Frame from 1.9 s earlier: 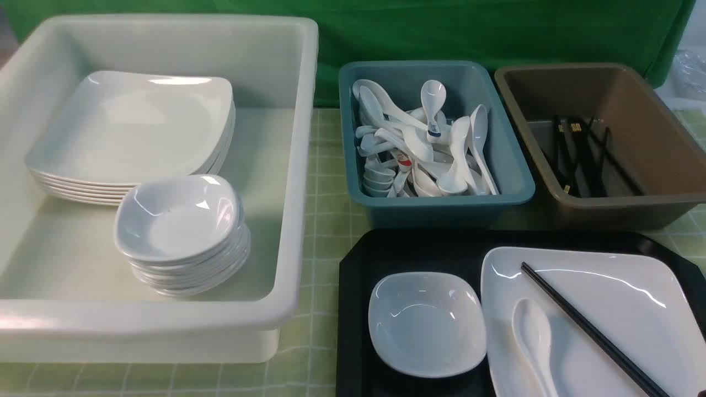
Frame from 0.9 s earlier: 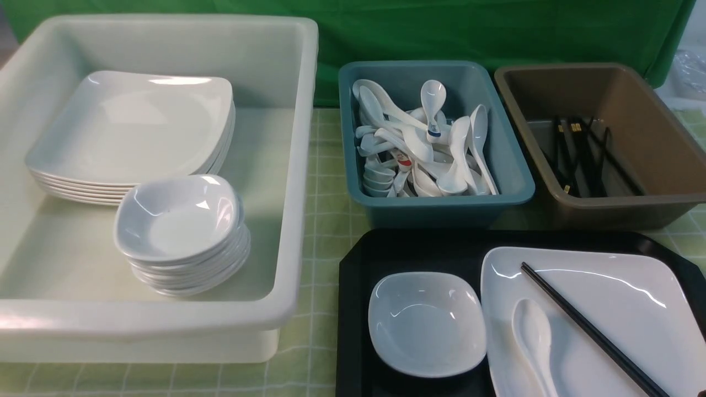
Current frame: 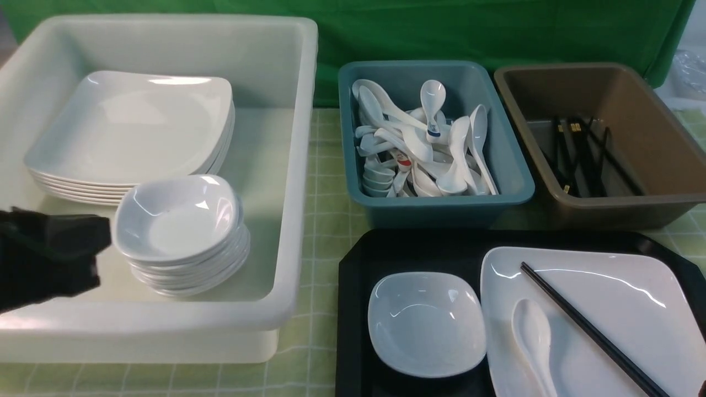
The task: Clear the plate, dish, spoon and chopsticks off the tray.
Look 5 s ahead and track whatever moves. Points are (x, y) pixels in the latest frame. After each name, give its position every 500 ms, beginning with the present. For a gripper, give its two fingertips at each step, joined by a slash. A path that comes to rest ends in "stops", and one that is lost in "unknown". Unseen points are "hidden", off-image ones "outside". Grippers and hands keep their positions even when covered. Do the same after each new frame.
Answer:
black chopsticks: (600, 335) (600, 335) (600, 335) (600, 335) (599, 321) (585, 249) (572, 178) (575, 154) (580, 158) stops
white soup spoon: (535, 346) (535, 346) (535, 346) (535, 346) (535, 346) (535, 346) (535, 346) (535, 346) (537, 347) (537, 306) (507, 136)
robot's left gripper: (99, 230)/(100, 230) (224, 232)/(225, 233) (223, 225)/(225, 225) (186, 223)/(187, 224) (184, 223)/(185, 224) (156, 131)/(158, 132) (155, 119)/(156, 120) (163, 133)/(165, 134) (163, 140)/(165, 141) (166, 146)/(167, 147) (155, 129)/(157, 130)
robot's right gripper: outside outside (629, 359)/(655, 345) (599, 358)/(631, 341) (610, 357)/(621, 352) (593, 221)/(605, 217) (597, 100)/(609, 100) (601, 133)/(634, 133) (542, 376)/(576, 368) (541, 369)/(553, 366) (476, 81)/(484, 80)

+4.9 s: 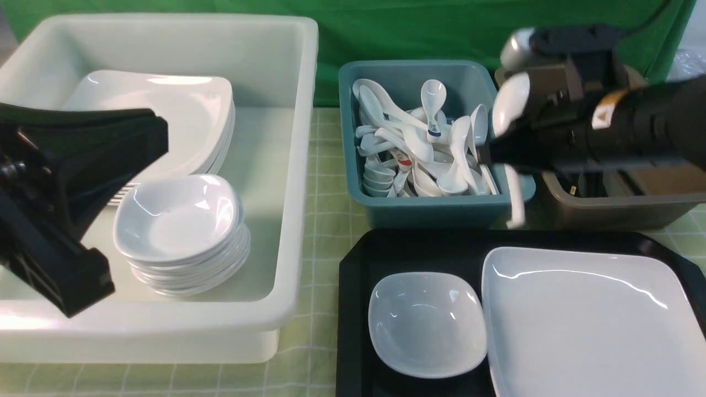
white soup spoon: (511, 138) (491, 130) (471, 121) (455, 115) stops
white square plate: (593, 330) (593, 330) (593, 330) (593, 330) (589, 329) (532, 300) (298, 116) (147, 57) (115, 87) (117, 109) (130, 123)
robot's left gripper: (157, 129)/(159, 130) (157, 139)/(158, 140) (159, 148)/(160, 149) (159, 148)/(160, 150) (163, 159)/(164, 160) (165, 165)/(166, 166) outside outside outside outside outside
robot's right gripper: (495, 144)/(504, 142) (457, 99)/(491, 96) (524, 351)/(552, 332) outside/(529, 394) outside (533, 368)/(538, 362) (341, 138)/(346, 129) (163, 96)/(164, 89) (142, 140)/(141, 134) (152, 159)/(151, 150) (150, 164)/(157, 121)

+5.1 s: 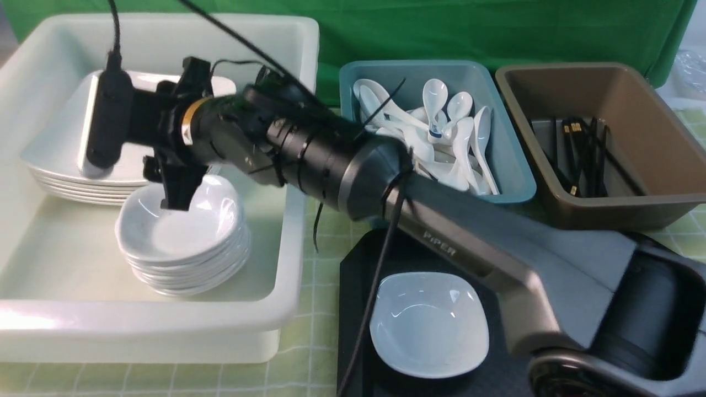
small white dish: (428, 324) (428, 324) (428, 324) (428, 324) (430, 307) (382, 173) (212, 164) (174, 204) (176, 212) stops
robot's left gripper: outside outside (302, 331)/(302, 332) (483, 334)/(500, 368) (469, 347)/(480, 369) (523, 257)/(526, 261) (209, 188)/(212, 191) (213, 215)/(222, 224) (182, 131)/(249, 177) (149, 203)/(150, 204) (178, 277)/(179, 278)
robot's right gripper: (153, 151)/(162, 105) (283, 41)/(288, 34) (578, 244)/(581, 241) outside outside outside outside outside outside outside outside

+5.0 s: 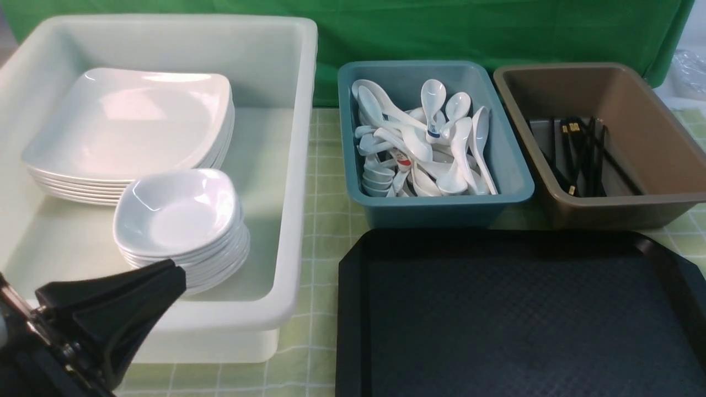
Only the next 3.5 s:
robot's left gripper: (178, 277)/(179, 278) (185, 310)/(186, 311) (186, 310)/(187, 311) (185, 310)/(187, 311) (13, 265)/(14, 265) outside stops

